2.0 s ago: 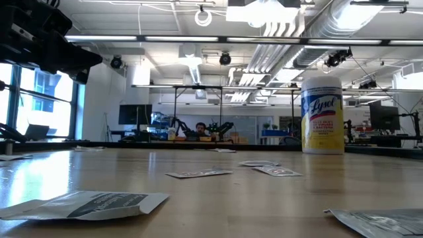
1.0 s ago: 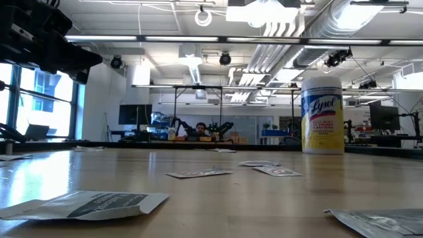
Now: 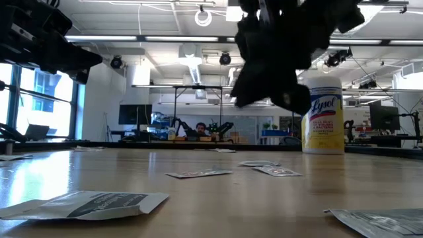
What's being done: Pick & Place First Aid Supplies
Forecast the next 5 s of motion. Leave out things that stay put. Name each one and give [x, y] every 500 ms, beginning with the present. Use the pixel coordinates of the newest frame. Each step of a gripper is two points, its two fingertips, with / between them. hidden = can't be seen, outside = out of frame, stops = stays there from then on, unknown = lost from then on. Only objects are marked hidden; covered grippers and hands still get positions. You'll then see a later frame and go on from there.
white wipe packet with dark label: [259, 163] [259, 163] [259, 164] [261, 164] [270, 151] hidden hidden hidden hidden hidden hidden
robot's right gripper: [234, 99]/[237, 106] [264, 126]/[265, 126] [271, 159]/[274, 159] [276, 171]/[276, 170] [283, 160]/[283, 160] [299, 93]/[299, 93] outside outside outside outside [381, 44]/[358, 59]

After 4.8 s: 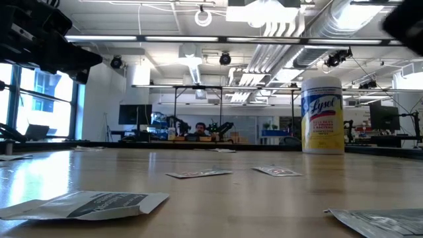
grey printed wipe packet: [390, 223] [390, 223] [386, 223] [385, 220] [383, 217] [391, 218] [377, 172] [401, 106] hidden hidden hidden
robot's right gripper: outside [373, 116]/[345, 123] outside/[394, 207] outside outside [417, 237]/[413, 235] [386, 158]/[386, 158] outside outside outside outside

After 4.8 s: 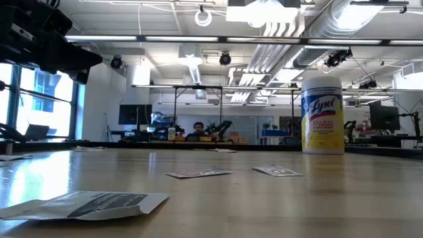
red and white sachet: [277, 171] [277, 171] [277, 171] [277, 171] [277, 171] [277, 171] [280, 170] [283, 169] stops
robot's right gripper: outside [323, 18]/[320, 23] [256, 18]/[257, 21] [234, 31]/[233, 39] [254, 136]/[243, 135] [275, 160]/[266, 157] [270, 163]/[263, 160] [276, 171]/[268, 167] [275, 151]/[272, 149] [277, 162]/[277, 160] [284, 175]/[284, 174]

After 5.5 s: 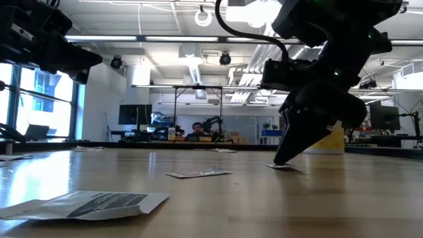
red and white sachet: [284, 167] [342, 130] [401, 92] hidden hidden hidden hidden hidden hidden hidden hidden
red and white sachet: [199, 174] [199, 174] [199, 174] [199, 174] [199, 174] [199, 174] [199, 174] [209, 166] [221, 157] [233, 147] hidden
robot's right gripper: [285, 175]/[285, 175] [279, 144]/[279, 144] [403, 93]/[403, 93] outside outside [263, 55]/[260, 61] [211, 159]/[211, 154] [209, 192]/[209, 185] [214, 192]/[214, 192] [229, 134]/[229, 134] [417, 43]/[417, 44]

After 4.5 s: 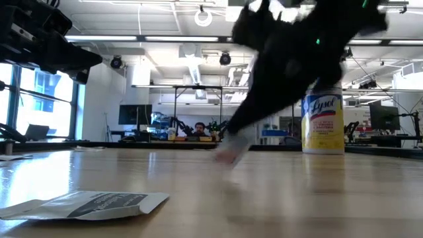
white antiseptic towelette packet: [86, 206] [86, 206] [86, 206] [86, 206] [86, 206] [86, 206] [86, 206] [86, 206] [81, 207] [101, 194] hidden
robot's right gripper: [229, 134]/[229, 134] [417, 43]/[417, 44] outside outside [331, 6]/[322, 20] [242, 65]/[237, 71] [152, 62]/[135, 78] [124, 123]/[108, 118] outside/[109, 211] [138, 229]/[138, 228] [230, 112]/[230, 113]

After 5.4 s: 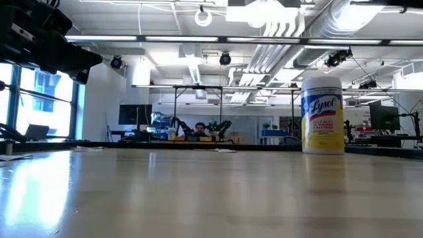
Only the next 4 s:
robot's right gripper: outside outside outside outside [299, 33]/[301, 40] [224, 99]/[228, 99] [215, 137]/[223, 136] [221, 149]/[229, 149] [225, 157]/[232, 157]

